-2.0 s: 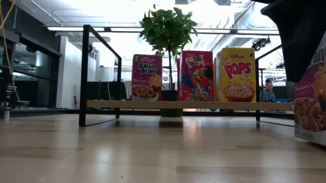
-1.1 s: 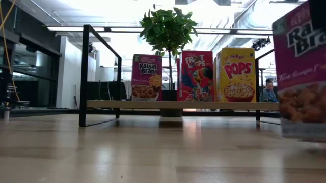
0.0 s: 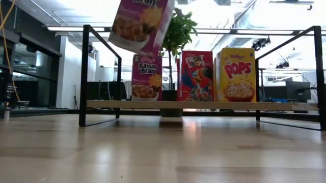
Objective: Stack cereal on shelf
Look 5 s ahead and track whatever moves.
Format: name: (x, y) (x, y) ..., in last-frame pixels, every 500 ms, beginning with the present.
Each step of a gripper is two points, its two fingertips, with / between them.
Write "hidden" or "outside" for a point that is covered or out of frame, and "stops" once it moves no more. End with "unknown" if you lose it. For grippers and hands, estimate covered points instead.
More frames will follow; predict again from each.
purple Raisin Bran cereal box: (144, 18) (148, 52) (147, 61) (145, 70) (144, 73) stops
robot's right gripper: outside/(158, 4) (152, 38)/(154, 41) (152, 54)/(153, 56) (151, 63)/(151, 65) (150, 64)/(151, 64) (153, 49)/(155, 51) (178, 39)/(177, 42) (196, 8)/(196, 9) outside outside (247, 11)/(247, 11)

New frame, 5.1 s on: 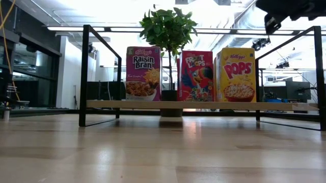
robot's left gripper: outside outside outside outside outside outside outside (95, 21)/(94, 21) (93, 44)/(93, 44) (93, 61)/(93, 61) (82, 46)/(82, 46)
robot's right gripper: (252, 7)/(252, 7) (263, 12)/(263, 12) (266, 12)/(266, 12) (255, 29)/(255, 30) (254, 35)/(254, 35) stops

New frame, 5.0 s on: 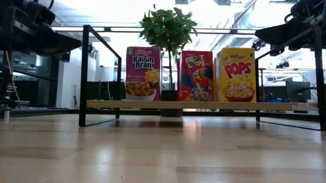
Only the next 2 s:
robot's left gripper: (82, 46)/(82, 46) (82, 43)/(82, 43) (81, 38)/(81, 38) (78, 31)/(78, 31) (78, 32)/(78, 32)

